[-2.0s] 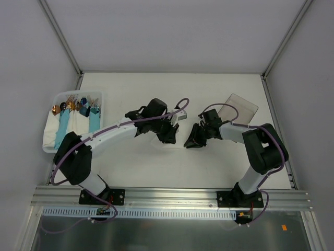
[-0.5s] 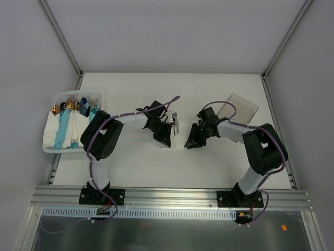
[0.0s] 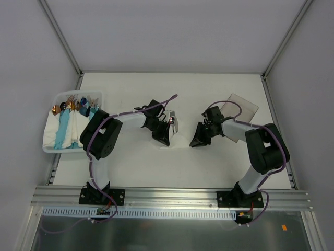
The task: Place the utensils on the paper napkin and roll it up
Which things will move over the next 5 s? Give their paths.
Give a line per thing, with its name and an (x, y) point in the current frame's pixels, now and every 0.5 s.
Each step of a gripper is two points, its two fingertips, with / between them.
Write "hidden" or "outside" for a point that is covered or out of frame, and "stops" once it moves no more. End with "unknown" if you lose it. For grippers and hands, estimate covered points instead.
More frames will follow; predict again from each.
robot's left gripper: (168, 145)/(168, 145) (168, 145)/(168, 145) (168, 145)/(168, 145) (168, 145)/(168, 145) (169, 142)/(170, 142) (173, 147)/(173, 147) (169, 148)/(169, 148) (164, 147)/(164, 147) (166, 145)/(166, 145) (160, 149)/(160, 149) (162, 133)/(162, 133)
robot's right gripper: (191, 145)/(192, 146) (187, 142)/(187, 142) (181, 144)/(181, 144) stops

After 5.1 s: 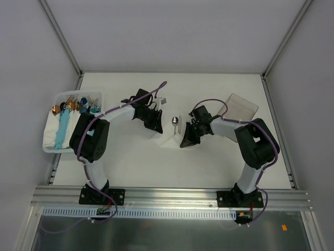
silver knife: (180, 130) (179, 131) (175, 132) stops
robot's left gripper: (162, 132)/(163, 132) (159, 140)/(159, 140) (156, 143)/(156, 143) (162, 137)/(163, 138) (168, 144)/(168, 144) stops
robot's right gripper: (181, 146)/(181, 146) (182, 143)/(183, 143) (182, 144)/(183, 144) (182, 145)/(182, 146) (181, 146)/(182, 146) (181, 145)/(181, 145) (180, 140)/(185, 142) (191, 147)/(198, 150) (187, 137)/(193, 140) (191, 132)/(197, 137) (188, 130)/(193, 134)

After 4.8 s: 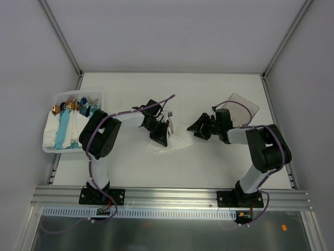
clear plastic container: (237, 117) (236, 117) (236, 116) (234, 116) (230, 117) stops
robot's right gripper: (188, 129)/(193, 134) (189, 130)/(193, 135) (189, 131)/(192, 134) (189, 131)/(191, 134) (183, 136)/(188, 140) (178, 139)/(184, 142) (182, 142)/(186, 143) (181, 148)/(187, 147) (181, 146)/(186, 145) (181, 144)/(184, 143) (177, 143)/(177, 143)

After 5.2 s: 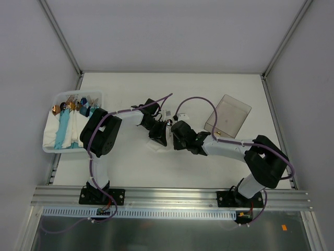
robot's left gripper: (166, 145)/(166, 145) (166, 145)/(166, 145) (163, 144)/(164, 144) (157, 134)/(159, 134) (165, 137)/(166, 137) (165, 141)/(166, 141) (165, 142)/(166, 142) (166, 142)/(166, 142) (168, 143)/(169, 143) stops
robot's right gripper: (174, 143)/(175, 143) (170, 144)/(170, 144) (164, 144)/(168, 144) (162, 144)/(167, 144) (163, 144)/(168, 144) (170, 143)/(176, 143) (173, 141)/(174, 141) (172, 147)/(173, 147) (170, 151)/(171, 152) (172, 143)/(175, 143) (175, 146)/(177, 146)

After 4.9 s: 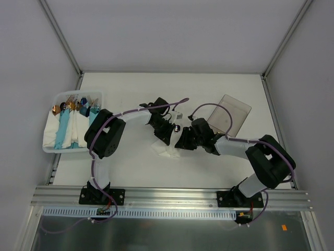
white paper napkin: (168, 144) (166, 143) (164, 143) (164, 143) (164, 143) (165, 143) (168, 143) (171, 143) (174, 144) stops
robot's left gripper: (168, 144)/(169, 145) (164, 137)/(167, 139) (148, 133)/(153, 134) (152, 140)/(158, 140) (159, 142)/(162, 141) (163, 140)/(164, 140) (171, 139)/(172, 139) (172, 144)/(175, 141) (172, 145)/(178, 138) (174, 147)/(181, 140) (173, 147)/(181, 140)
robot's right gripper: (175, 146)/(177, 146) (173, 146)/(175, 146) (172, 145)/(174, 146) (172, 146)/(173, 146) (171, 146)/(173, 146) (171, 146)/(172, 146) (170, 146)/(171, 146) (172, 146)/(172, 146) (172, 146)/(175, 146) (180, 151)/(187, 151) (176, 151)/(186, 151)

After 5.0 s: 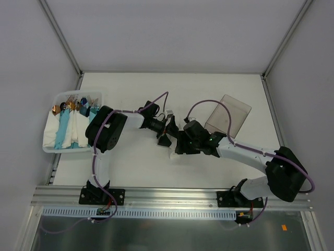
robot's left gripper: (173, 147)/(181, 140) (173, 147)/(182, 140) (173, 147)/(182, 140) (173, 140)/(181, 137) (181, 136)/(184, 134) (181, 140)/(185, 137) (181, 140)/(187, 135) (181, 140)/(187, 135) (181, 138)/(187, 133) (180, 133)/(183, 132) (177, 145)/(178, 145)
robot's right gripper: (176, 151)/(186, 151) (174, 149)/(182, 149) (179, 150)/(179, 150) (180, 151)/(180, 151) (180, 151)/(180, 151) (178, 151)/(182, 151) (179, 150)/(188, 152) (172, 145)/(181, 146) (183, 149)/(183, 149) stops

